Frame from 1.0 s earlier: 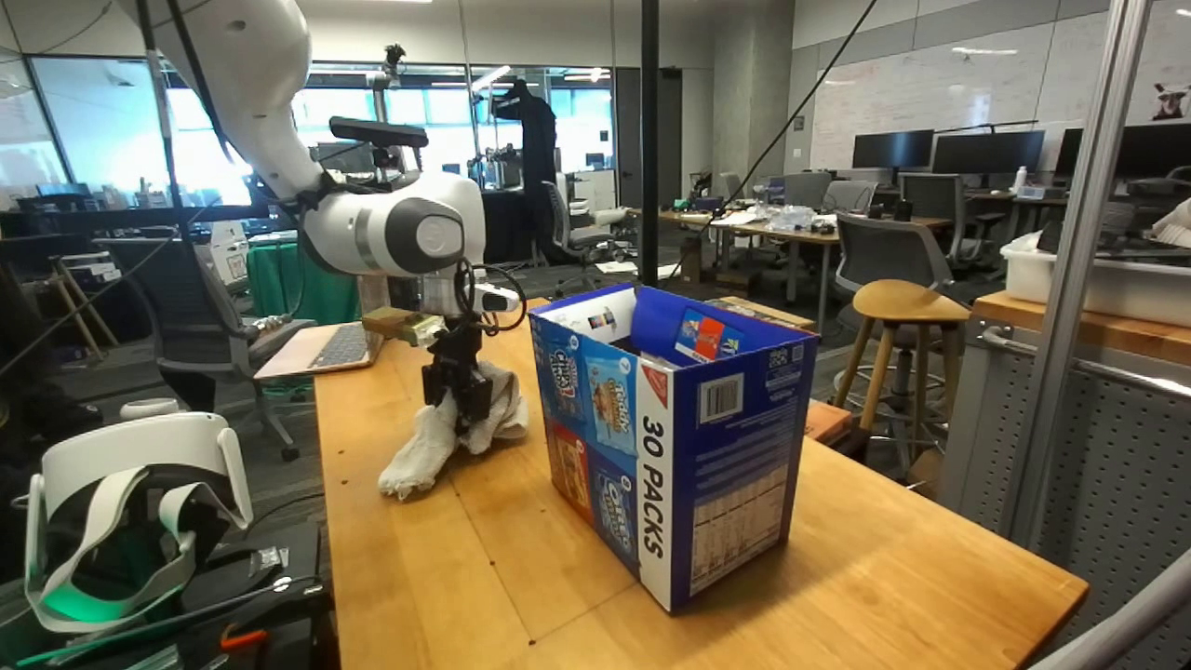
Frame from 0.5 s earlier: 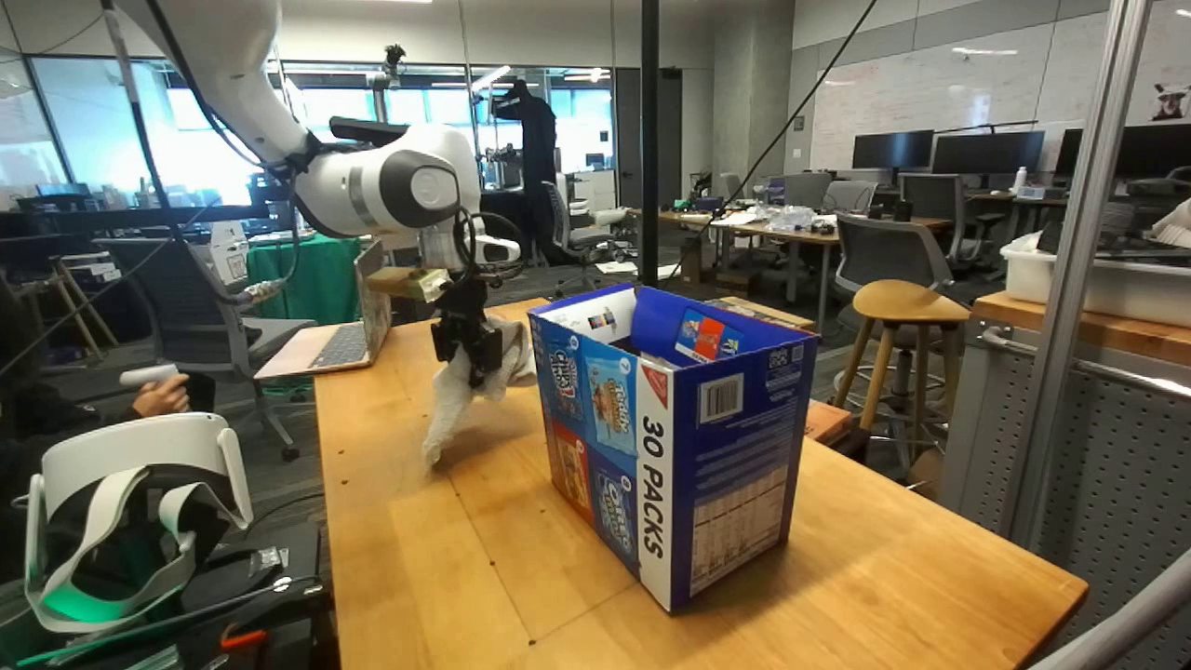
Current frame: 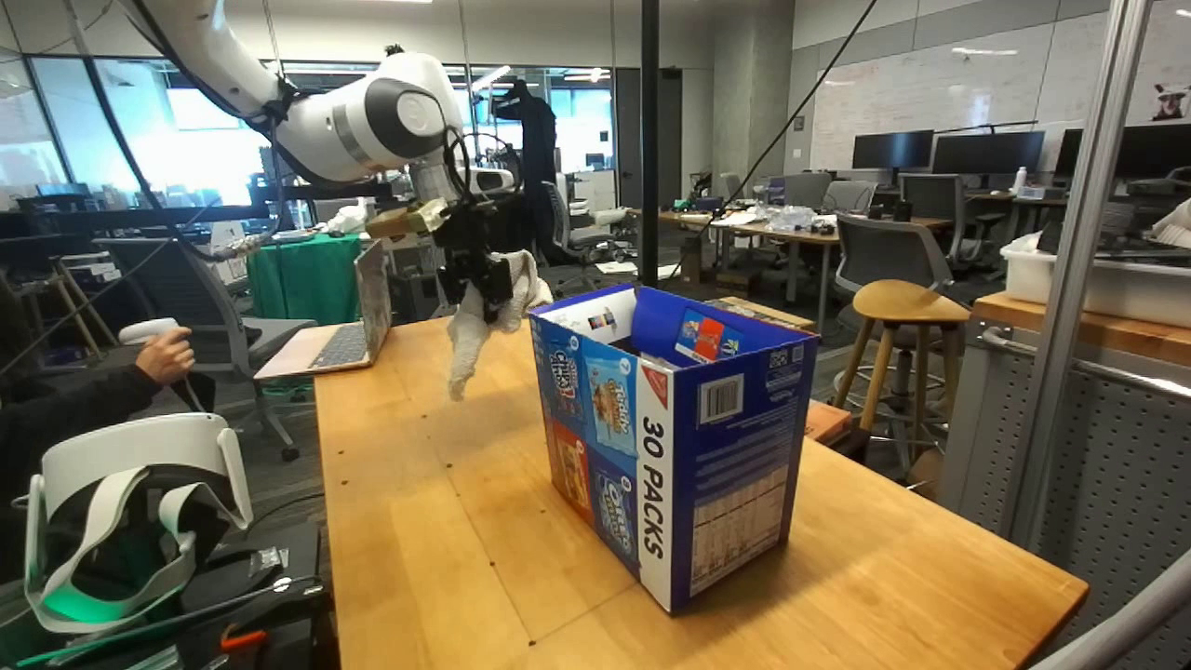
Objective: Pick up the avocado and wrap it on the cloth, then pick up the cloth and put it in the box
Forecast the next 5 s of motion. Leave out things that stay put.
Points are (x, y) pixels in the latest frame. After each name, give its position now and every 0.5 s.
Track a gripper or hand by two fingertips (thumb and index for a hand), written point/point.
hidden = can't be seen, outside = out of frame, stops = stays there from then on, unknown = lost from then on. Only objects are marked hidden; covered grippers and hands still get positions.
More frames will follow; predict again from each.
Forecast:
white cloth: (493, 316) (536, 215) (599, 141) (641, 131) (635, 227) (646, 310) (627, 380) hidden hidden hidden hidden
human hand: (164, 333)/(190, 331) (179, 311)/(204, 310) (147, 340)/(175, 340) (123, 387)/(153, 381) outside outside outside outside outside (159, 371)/(190, 370) (140, 324)/(168, 321)
gripper: (495, 327)/(486, 327) (537, 227)/(528, 231) (611, 150)/(601, 157) (645, 146)/(635, 153) (634, 254)/(624, 255) (633, 343)/(622, 341) (609, 412)/(599, 408) (606, 449)/(594, 444) (653, 380)/(612, 372) (666, 287)/(615, 294) (611, 215)/(592, 224)

